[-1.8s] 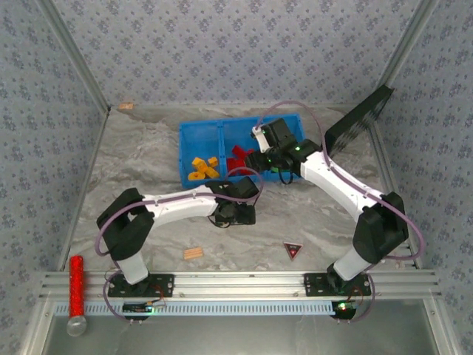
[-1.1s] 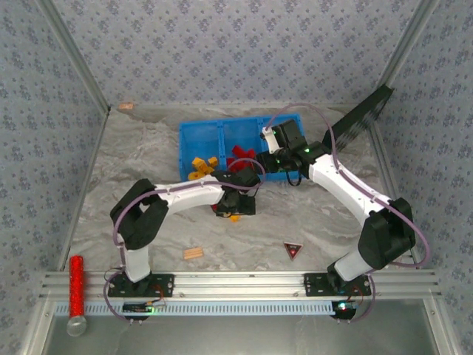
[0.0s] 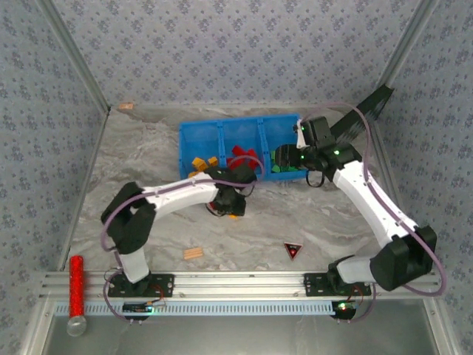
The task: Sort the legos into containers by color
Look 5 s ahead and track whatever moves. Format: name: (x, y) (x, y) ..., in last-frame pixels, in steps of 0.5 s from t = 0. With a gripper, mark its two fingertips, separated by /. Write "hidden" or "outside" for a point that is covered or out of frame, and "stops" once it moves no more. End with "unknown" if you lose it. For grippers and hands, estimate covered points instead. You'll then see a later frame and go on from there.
yellow square lego: (233, 213) hidden hidden hidden hidden hidden (198, 142) (197, 142) hidden hidden hidden
yellow curved lego: hidden (230, 203) (230, 203) (229, 204) (228, 206) (231, 211) (226, 196) (212, 171) (208, 168) stops
red rectangular lego: (219, 203) (219, 203) (219, 203) (219, 203) (216, 206) (212, 209) (211, 210) (211, 210) (211, 210) (211, 209) hidden
robot's left gripper: (230, 211)/(238, 212) (201, 157)/(209, 156) (194, 152)/(201, 151) (192, 154)/(205, 153) (188, 149)/(201, 148) (184, 148)/(198, 146) (176, 156)/(190, 155) (168, 188)/(183, 188) (178, 213)/(195, 215) (191, 213)/(211, 221) (202, 207)/(221, 216)
robot's right gripper: (279, 157)/(297, 158) (262, 185)/(278, 194) (237, 198)/(252, 208) (225, 195)/(238, 206) (228, 202)/(235, 207) (228, 204)/(232, 207) (230, 197)/(234, 197) (203, 156)/(207, 155) (202, 160)/(205, 158) (200, 163)/(208, 159) (197, 150)/(209, 144)

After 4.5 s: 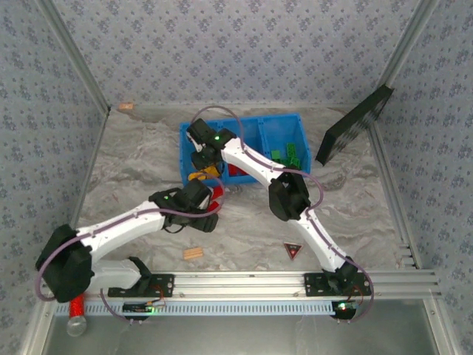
yellow curved lego: (208, 169) (207, 168) (205, 166) (203, 164) (203, 164) (203, 164) hidden (203, 164) (203, 163) (204, 161) (204, 158)
red rectangular lego: (211, 209) hidden hidden hidden hidden hidden (251, 155) stops
robot's left gripper: (191, 213)/(211, 221) (202, 207)/(221, 216) (208, 213)/(218, 216) (239, 197)/(246, 200) (253, 150)/(260, 152) (243, 151)/(253, 154) (237, 157)/(250, 161) (203, 183)/(219, 188) (158, 172)/(177, 170) (161, 177)/(182, 178) (160, 177)/(181, 179)
robot's right gripper: (200, 163)/(208, 159) (197, 150)/(210, 144) (230, 136)/(246, 131) (287, 162)/(304, 163) (292, 175)/(310, 177) (287, 188)/(304, 191) (286, 189)/(303, 192) (253, 202)/(270, 205) (212, 194)/(229, 202) (203, 190)/(221, 198) (205, 193)/(224, 199)

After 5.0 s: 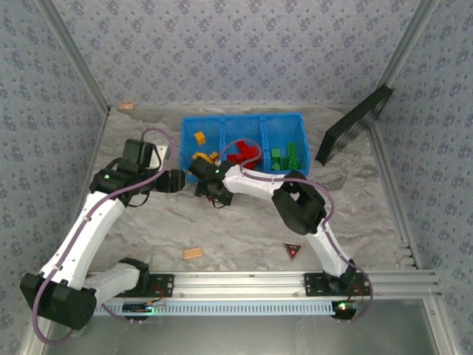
red rectangular lego: (213, 196) hidden hidden hidden (228, 202) (242, 212) hidden hidden hidden (236, 146) (237, 146)
robot's left gripper: (160, 177)/(181, 179) (161, 177)/(182, 179) (162, 178)/(182, 178) (163, 179)/(183, 179) (163, 179)/(183, 180) (165, 180)/(184, 180) (164, 182)/(184, 181) (161, 183)/(181, 182) (143, 176)/(168, 173) (103, 156)/(134, 151) (120, 177)/(146, 172)
robot's right gripper: (205, 193)/(224, 199) (211, 196)/(223, 199) (218, 205)/(235, 206) (214, 198)/(235, 198) (223, 197)/(235, 197) (237, 206)/(244, 205) (246, 161)/(252, 159) (241, 147)/(248, 145) (238, 146)/(252, 141) (245, 134)/(273, 124) (284, 159)/(314, 152)

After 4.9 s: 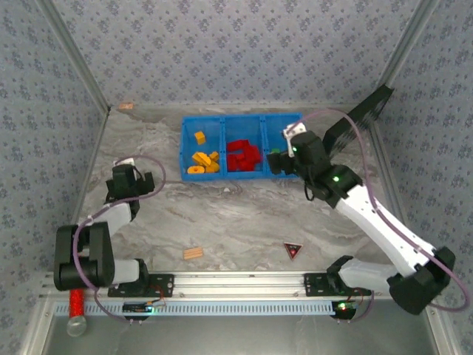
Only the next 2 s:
robot's left gripper: (118, 182)/(144, 176) (122, 156)/(148, 151) (134, 179)/(159, 176) (134, 172)/(159, 169) (136, 171)/(160, 169)
robot's right gripper: (274, 154)/(303, 144) (316, 179)/(347, 181) (328, 181)/(356, 185) (313, 176)/(339, 175) (311, 170)/(336, 169)

